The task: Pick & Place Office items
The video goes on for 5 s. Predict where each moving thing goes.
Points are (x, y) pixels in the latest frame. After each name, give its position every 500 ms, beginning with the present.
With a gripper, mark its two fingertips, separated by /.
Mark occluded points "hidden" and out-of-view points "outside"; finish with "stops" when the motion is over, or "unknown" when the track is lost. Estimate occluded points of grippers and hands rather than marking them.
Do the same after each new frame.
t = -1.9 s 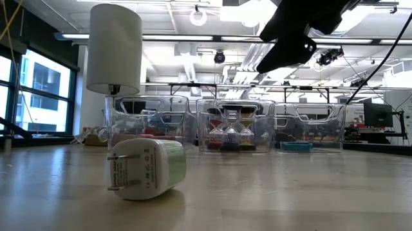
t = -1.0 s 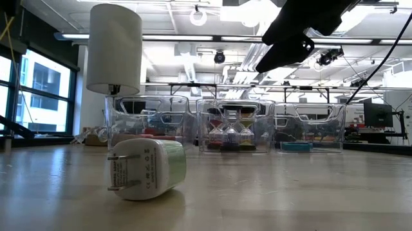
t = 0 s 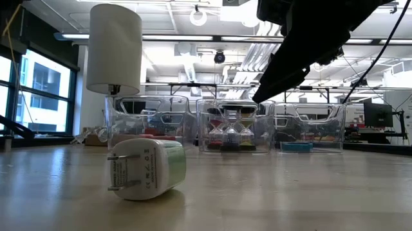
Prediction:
robot's right gripper: (261, 85)/(255, 101) (260, 83)/(253, 100) (256, 82)/(250, 97) (257, 83)/(251, 98) (258, 84)/(252, 99) (257, 83)/(251, 98) (257, 83)/(251, 98) (257, 83)/(251, 98) (253, 77)/(248, 95) stops

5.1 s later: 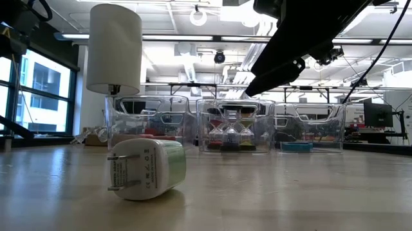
green hourglass sand timer: hidden hidden hidden hidden hidden hidden (50, 64) (132, 50) (198, 50) (209, 79) (209, 89)
robot's left gripper: outside outside outside outside outside outside (24, 73)/(14, 64) (142, 33)/(144, 19) (203, 52)/(209, 43) (204, 75)/(211, 69) (202, 87)/(210, 83)
robot's right gripper: (253, 75)/(247, 94) (253, 75)/(247, 94) (253, 75)/(247, 94) (252, 74)/(247, 94) (253, 73)/(247, 94) (256, 77)/(249, 96) (286, 98)/(276, 112) (318, 114)/(306, 118) (330, 119)/(315, 117) stops

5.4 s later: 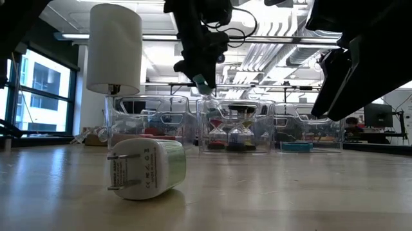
green hourglass sand timer: (209, 96) (211, 113) (213, 124) (214, 127) (216, 128) stops
robot's left gripper: (203, 90)/(210, 86) (204, 109)/(212, 106) (208, 117)/(216, 116) (206, 121)/(215, 120) (210, 123)/(218, 121) (211, 118)/(219, 116) (212, 115)/(219, 113) (211, 120)/(219, 118) (210, 123)/(217, 121) (208, 121)/(217, 119) (182, 83)/(190, 73)

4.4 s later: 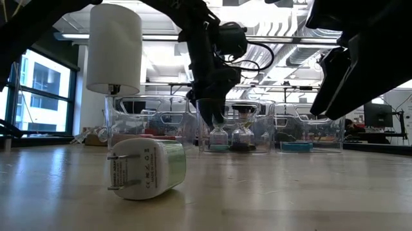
robot's left gripper: (209, 123)/(218, 121) (188, 87)/(197, 79) (128, 57)/(116, 35) (41, 6)/outside outside outside outside (79, 3)/outside (116, 28)/outside (137, 85)/(203, 41) (108, 124)/(180, 96)
robot's right gripper: (327, 117)/(314, 114) (327, 118)/(314, 114) (327, 117)/(313, 114) (333, 112)/(315, 116) (320, 96)/(305, 108) outside/(252, 31) outside/(255, 16) outside/(284, 12) outside outside outside

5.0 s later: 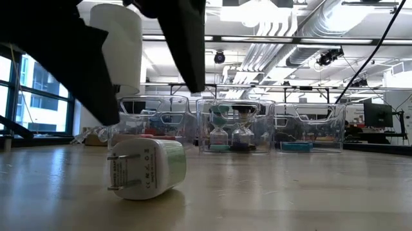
white and green wall charger: (146, 169) (146, 169) (144, 168) (145, 116) (147, 50) (149, 27) (149, 65) (143, 95) (135, 118) (134, 129) (136, 135)
robot's left gripper: (108, 124)/(180, 96) (117, 152)/(189, 137) (103, 185)/(173, 181) (109, 181)/(134, 182) (159, 27)/(172, 16) (143, 39)/(149, 36) (150, 65)/(155, 64) (136, 102)/(141, 102) (137, 120)/(143, 120) (129, 135)/(137, 135) (133, 135)/(143, 135)
robot's right gripper: outside outside outside outside outside outside/(307, 29) (340, 40)/(289, 66) (341, 55)/(292, 73) (337, 50)/(289, 70) stops

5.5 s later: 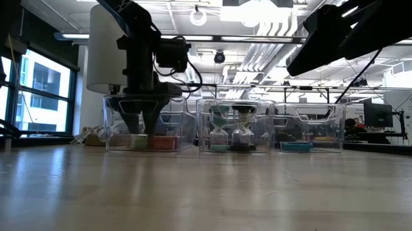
robot's left gripper: (136, 134)/(148, 133) (147, 88)/(159, 79) outside outside (121, 16)/outside (146, 11)/outside outside outside outside outside outside
robot's right gripper: (339, 55)/(291, 73) (339, 55)/(291, 73) (336, 46)/(288, 69) (328, 8)/(278, 52) (337, 13)/(284, 57) (341, 25)/(287, 63) (314, 0)/(273, 49) outside/(259, 38) outside/(262, 37) outside/(262, 38) outside/(263, 39)

